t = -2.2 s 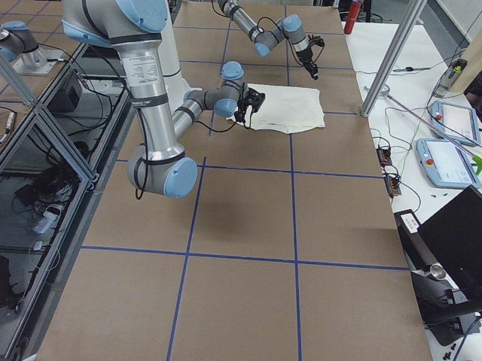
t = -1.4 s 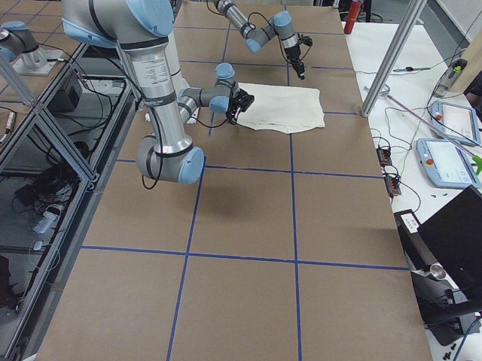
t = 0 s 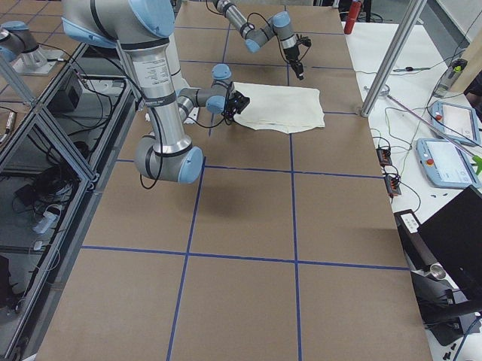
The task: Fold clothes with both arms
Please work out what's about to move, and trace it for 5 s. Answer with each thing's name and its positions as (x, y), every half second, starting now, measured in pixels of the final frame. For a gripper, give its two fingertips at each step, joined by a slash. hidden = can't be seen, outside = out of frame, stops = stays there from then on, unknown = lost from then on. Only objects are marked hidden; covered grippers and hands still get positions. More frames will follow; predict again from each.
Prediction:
cream white garment: (279, 108) (279, 107) (279, 107) (277, 109) (276, 109) (276, 109) (276, 109) (274, 109) (273, 108) (264, 110) (254, 111)
robot's left gripper: (300, 78)/(302, 80) (299, 78)/(301, 80) (278, 79)/(281, 80) (248, 82)/(252, 84) (235, 85)/(238, 87) (231, 87)/(233, 89) (230, 87)/(230, 87) (230, 88)/(230, 88) (234, 77)/(234, 77) (233, 70)/(233, 70) (230, 63)/(230, 63)
robot's right gripper: (239, 114)/(233, 121) (238, 115)/(237, 116) (236, 111)/(235, 112) (234, 113)/(233, 114) (234, 113)/(233, 114) (234, 113)/(233, 114) (234, 113)/(233, 114) (232, 114)/(231, 115) (234, 112)/(234, 112) (236, 108)/(236, 109) (223, 98)/(223, 99)

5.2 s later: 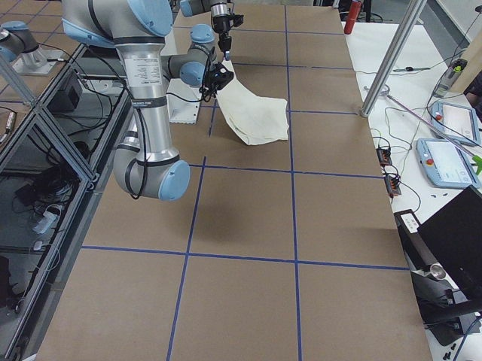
cream white garment: (251, 111) (255, 115) (258, 118) (262, 121) (265, 121) (269, 122) stops
robot's left gripper: (229, 62)/(229, 62) (231, 66)/(231, 66) (252, 77)/(252, 77) (270, 87)/(270, 87) (283, 92)/(283, 92) (291, 91)/(291, 91) (286, 86)/(287, 86) (288, 69)/(288, 69) (291, 43)/(290, 43) (294, 9)/(294, 10) outside
robot's right gripper: (216, 97)/(216, 97) (219, 98)/(219, 98) (251, 108)/(250, 109) (269, 122)/(268, 123) (279, 128)/(278, 129) (281, 130)/(281, 130) (293, 128)/(288, 132) (307, 132)/(297, 146) (306, 154)/(300, 172) (300, 189)/(299, 211) (295, 200)/(297, 223)

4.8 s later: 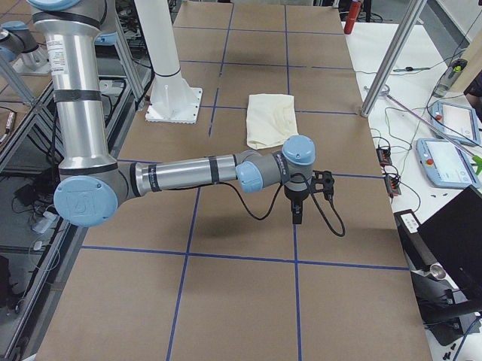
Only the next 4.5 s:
robot's left gripper: outside/(293, 0) outside outside outside outside outside outside stops
robot's right gripper: (296, 199)/(297, 222) (294, 201)/(296, 224) (292, 201)/(293, 224) (285, 202)/(286, 226) (277, 197)/(278, 221) (279, 197)/(280, 220) (283, 194)/(283, 218) (282, 198)/(281, 221) (281, 200)/(279, 224) (280, 203)/(277, 227)

